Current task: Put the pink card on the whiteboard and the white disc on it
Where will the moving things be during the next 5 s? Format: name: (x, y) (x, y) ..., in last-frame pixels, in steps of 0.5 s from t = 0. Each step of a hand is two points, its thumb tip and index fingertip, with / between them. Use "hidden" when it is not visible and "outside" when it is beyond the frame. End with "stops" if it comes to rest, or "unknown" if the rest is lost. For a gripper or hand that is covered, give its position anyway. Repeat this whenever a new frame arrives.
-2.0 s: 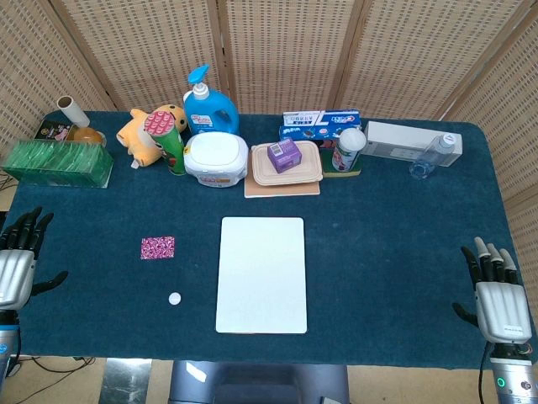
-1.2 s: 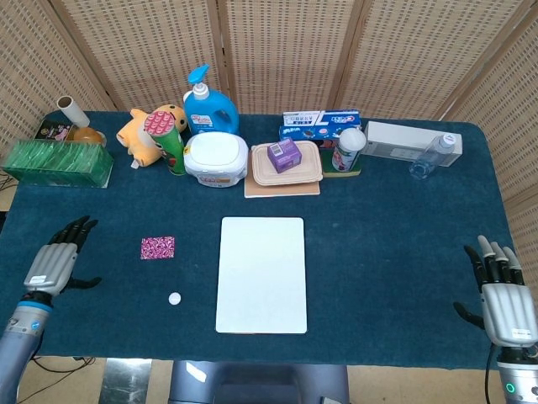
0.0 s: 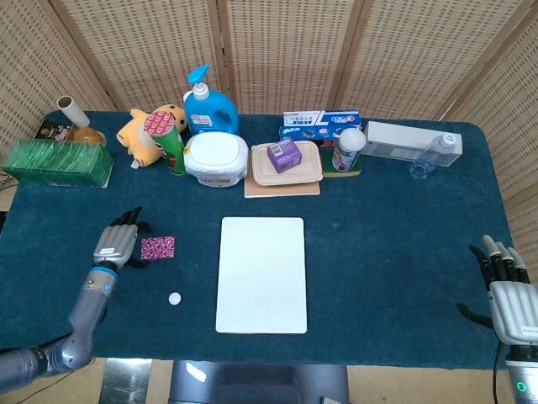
pink patterned card: (157, 247) (157, 247) (157, 247) (157, 247) (158, 244) (180, 240) (230, 239) (256, 253) stops
left robot hand: (149, 263)/(150, 231) (152, 262)/(154, 234) (154, 262)/(156, 235) (154, 260)/(156, 235) (155, 257)/(157, 232) (175, 254)/(179, 228) (223, 253)/(229, 226) (249, 266)/(258, 236) (238, 271)/(256, 218) (197, 270)/(217, 217) (168, 297)/(189, 257)

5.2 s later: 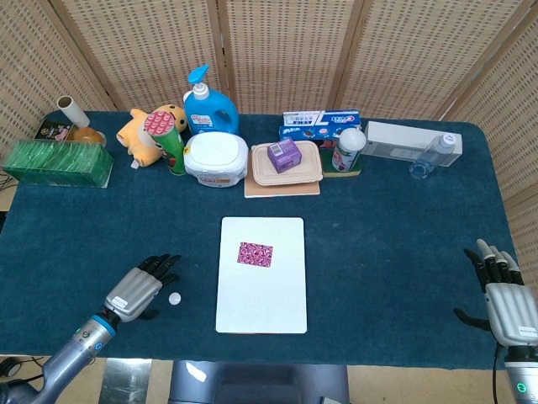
small white disc: (175, 298) (175, 298) (175, 298) (173, 299) (174, 300) (176, 296) (196, 275) (229, 256) (244, 252) (249, 251) (251, 250)
left robot hand: (158, 312)/(179, 279) (164, 310)/(181, 282) (169, 308)/(181, 288) (169, 306)/(179, 291) (170, 307)/(180, 291) (172, 303)/(182, 287) (191, 282)/(203, 266) (225, 264)/(236, 249) (241, 260)/(251, 245) (245, 260)/(255, 243) (248, 262)/(263, 229)

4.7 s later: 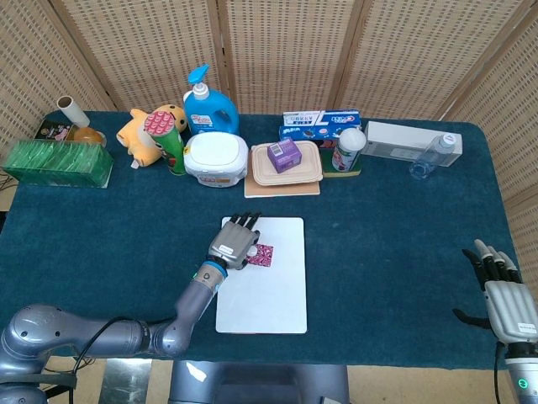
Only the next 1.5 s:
left robot hand: (247, 260)/(256, 242) (249, 263)/(268, 221) (164, 270)/(170, 218) (113, 274)/(112, 216)
right robot hand: (454, 310)/(462, 249) (456, 309)/(466, 248) (460, 305)/(474, 245) (463, 302)/(478, 243)

